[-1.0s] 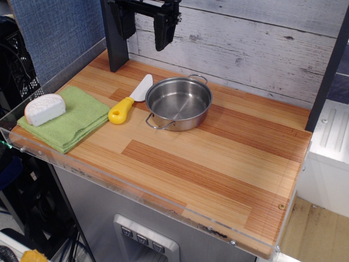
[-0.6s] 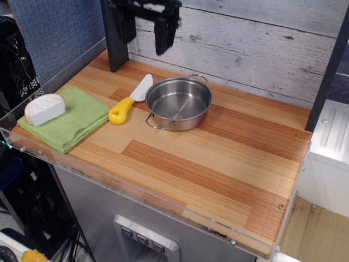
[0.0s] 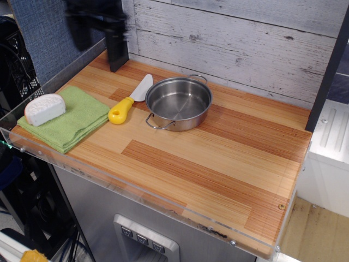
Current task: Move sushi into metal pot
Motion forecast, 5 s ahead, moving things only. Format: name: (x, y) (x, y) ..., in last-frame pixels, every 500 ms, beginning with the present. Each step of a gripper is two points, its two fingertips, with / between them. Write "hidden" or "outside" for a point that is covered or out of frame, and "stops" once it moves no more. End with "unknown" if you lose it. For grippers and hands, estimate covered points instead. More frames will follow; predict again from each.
white and orange sushi: (45, 110) (45, 110) (45, 110) (43, 110) (40, 110) (72, 53) (161, 56) (174, 77) (171, 76) (174, 97) (171, 102)
black robot gripper: (82, 49)/(114, 63) (55, 73)/(80, 87) (35, 94)/(59, 109) (19, 111)/(43, 122) (20, 118)/(40, 126) (54, 63)/(77, 72) (144, 64)/(167, 73) (157, 85)/(178, 95) (152, 83)/(174, 94) (144, 68)/(173, 81) (134, 40)/(170, 54)

